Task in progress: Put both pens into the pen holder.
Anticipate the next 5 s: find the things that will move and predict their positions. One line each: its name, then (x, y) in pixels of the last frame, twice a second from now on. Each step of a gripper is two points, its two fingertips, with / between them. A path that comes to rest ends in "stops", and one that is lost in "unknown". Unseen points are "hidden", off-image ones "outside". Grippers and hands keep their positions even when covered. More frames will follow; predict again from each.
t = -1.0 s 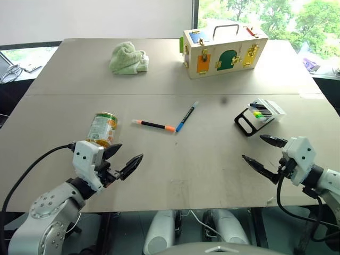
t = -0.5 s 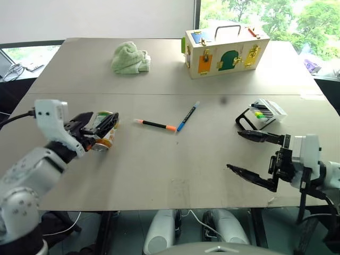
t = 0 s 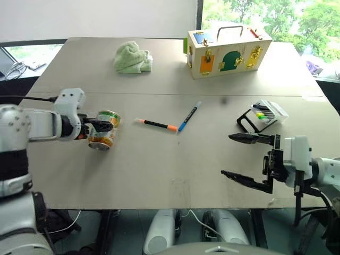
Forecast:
orange and white drink can: (104, 130) (80, 134) (46, 139) (45, 141) (41, 141) (53, 137) (54, 138) (67, 132) (78, 129) (73, 132) (76, 130)
black pen with blue cap: (188, 116) (188, 116) (188, 116) (188, 116) (188, 116) (188, 116) (188, 116) (189, 116) (190, 115) (206, 112) (210, 122)
black pen with orange cap: (155, 125) (155, 125) (155, 125) (155, 125) (155, 125) (155, 125) (155, 125) (155, 125) (155, 124) hidden (147, 123)
left gripper: (103, 124)/(113, 126) (83, 127)/(95, 130) (52, 131)/(63, 132) (51, 134)/(62, 135) (33, 131)/(53, 128) (37, 101)/(48, 100) (126, 110)/(146, 124) (155, 114)/(168, 124) (183, 115)/(188, 120) (201, 115)/(203, 119) (205, 126)/(207, 130)
right gripper: (228, 136)/(221, 172) (223, 133)/(214, 168) (219, 129)/(209, 164) (219, 132)/(210, 167) (218, 132)/(209, 167) (215, 128)/(207, 162) (210, 109)/(193, 124) (218, 114)/(200, 131) (228, 119)/(209, 139) (216, 111)/(202, 118) (210, 96)/(207, 97)

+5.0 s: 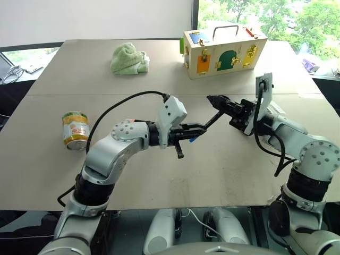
black pen with blue cap: (210, 122) (252, 103) (259, 98) hidden hidden (261, 110) hidden hidden hidden hidden hidden
black pen with orange cap: (147, 123) (147, 123) hidden hidden (149, 122) (153, 121) (173, 115) (200, 119) (237, 100) (257, 96) (258, 107)
left gripper: (205, 126)/(207, 130) (186, 109)/(197, 124) (192, 114)/(202, 134) (192, 114)/(201, 133) (164, 112)/(170, 129) (155, 112)/(157, 125) (174, 112)/(175, 118) (200, 117)/(202, 122) (193, 120)/(200, 133) (186, 118)/(195, 134) (183, 114)/(193, 130)
right gripper: (210, 96)/(207, 97) (246, 78)/(243, 80) (250, 73)/(245, 78) (250, 97)/(243, 105) (244, 97)/(227, 117) (230, 125)/(217, 151) (218, 116)/(201, 132) (207, 107)/(198, 112) (233, 85)/(227, 89) (250, 78)/(244, 83) (252, 92)/(246, 97)

